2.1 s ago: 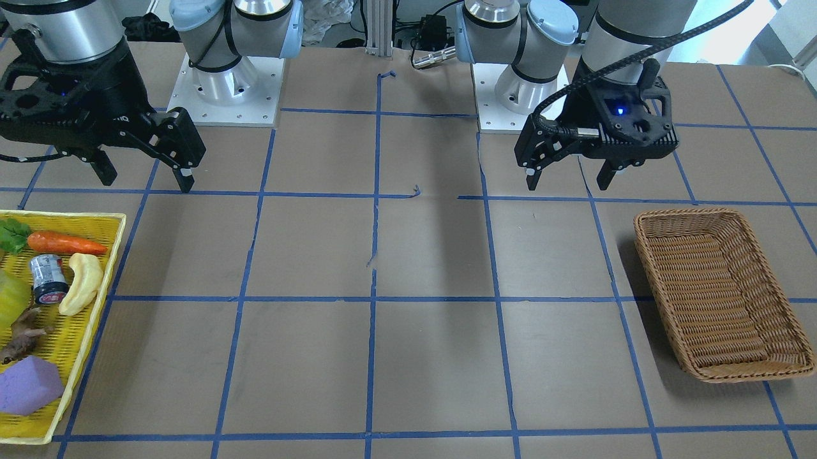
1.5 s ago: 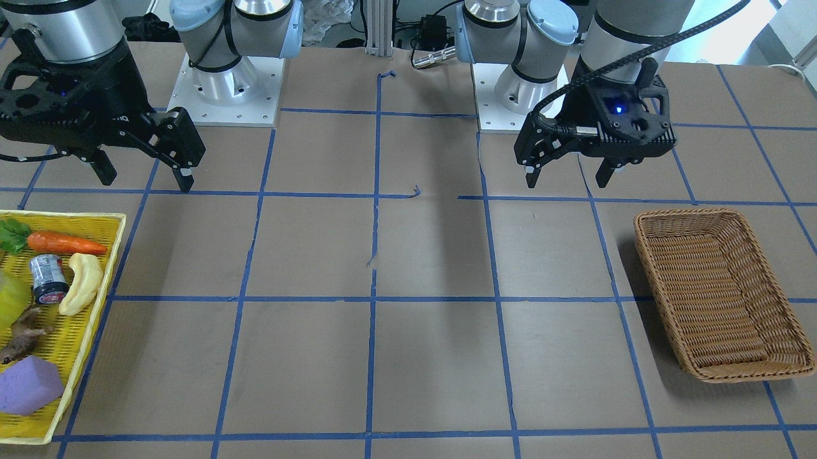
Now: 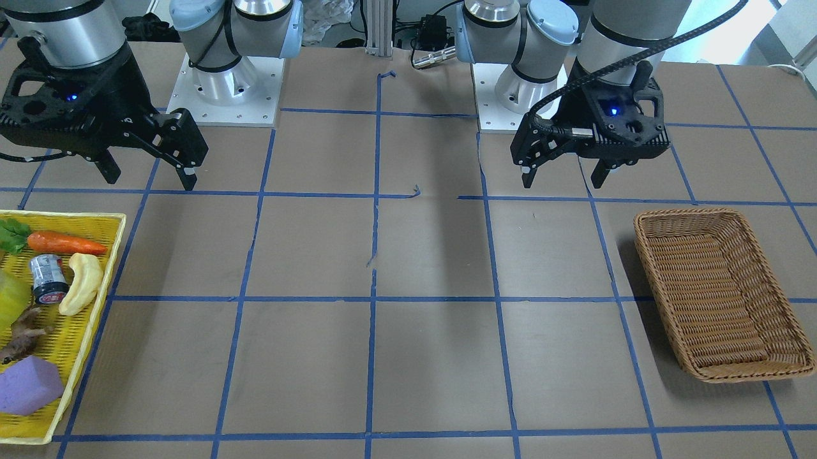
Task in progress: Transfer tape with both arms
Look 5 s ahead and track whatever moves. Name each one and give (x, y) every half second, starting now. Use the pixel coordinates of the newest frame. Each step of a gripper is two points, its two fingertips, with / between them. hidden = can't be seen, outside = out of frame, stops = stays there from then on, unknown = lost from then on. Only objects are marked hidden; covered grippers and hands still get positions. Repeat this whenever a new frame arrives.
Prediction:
robot's right gripper: (190, 187)/(119, 180) (190, 184)/(119, 178) (191, 185)/(120, 179) (182, 188)/(110, 185) (102, 207)/(26, 216) (8, 244)/outside outside outside outside outside outside

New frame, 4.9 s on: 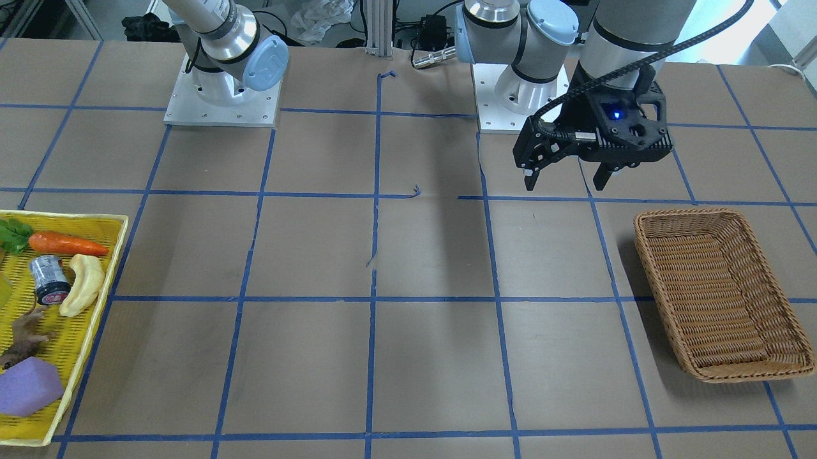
yellow tape roll: hidden hidden (227, 411) (299, 368) (350, 308) (372, 261) stops
robot's left gripper: (593, 187)/(530, 187) (594, 187)/(531, 188) (596, 188)/(533, 188) (597, 188)/(535, 188) (599, 188)/(536, 189) (601, 189)/(538, 189) (601, 189)/(539, 189) (601, 189)/(538, 189) (599, 190)/(536, 190) (561, 212)/(500, 212) (459, 264)/(407, 264)
robot's right gripper: outside outside (157, 423)/(142, 433) (288, 398)/(275, 404) (320, 297)/(308, 300) (352, 262)/(341, 265) (356, 254)/(346, 256) (365, 258)/(327, 265) (305, 248)/(242, 254) (223, 196)/(150, 198) (221, 201)/(149, 203)

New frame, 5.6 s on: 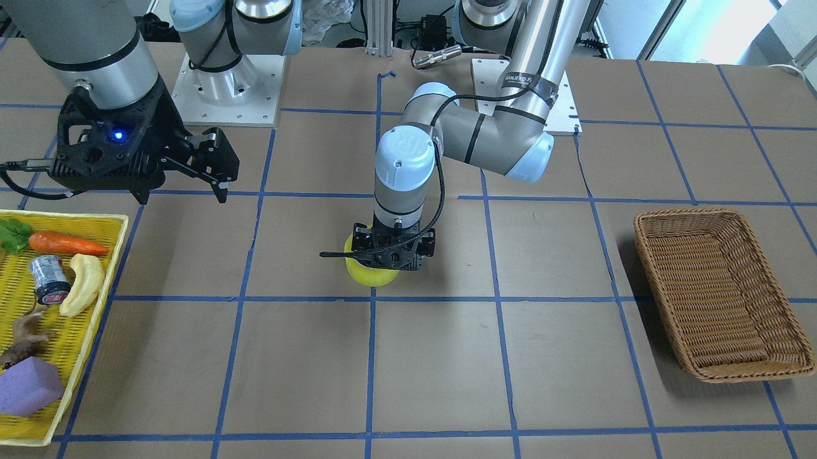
yellow tape roll: (374, 255) (373, 261) (406, 269) (508, 276) (610, 283) (667, 282) (712, 279) (723, 285) (715, 292) stops
robot's left gripper: (412, 261)/(370, 259) (403, 265)/(373, 261) (415, 275)/(404, 274) (492, 290)/(481, 289) (628, 290)/(616, 289) (737, 273)/(725, 271) (762, 277)/(751, 275) (758, 287)/(746, 285) (788, 288)/(741, 283) (788, 266)/(733, 263) (675, 202)/(616, 200)

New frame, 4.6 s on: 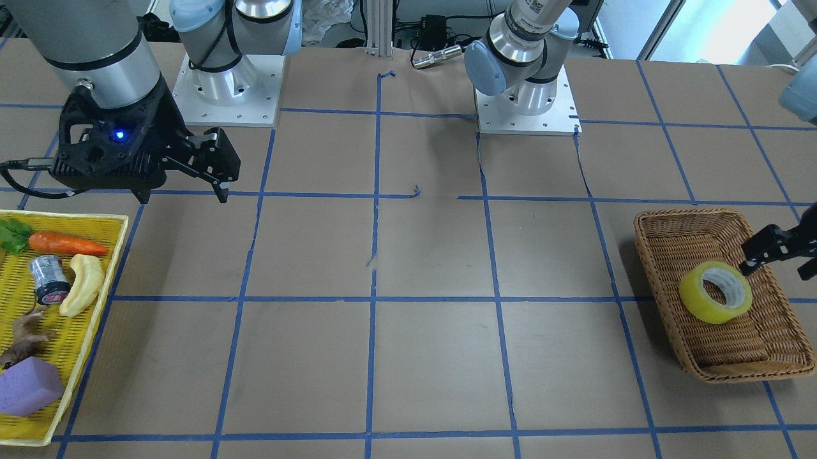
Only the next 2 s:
robot's left gripper: (773, 254)/(717, 252) (644, 191)/(584, 189) (548, 165)/(488, 168) (545, 162)/(487, 165) (553, 162)/(494, 164)

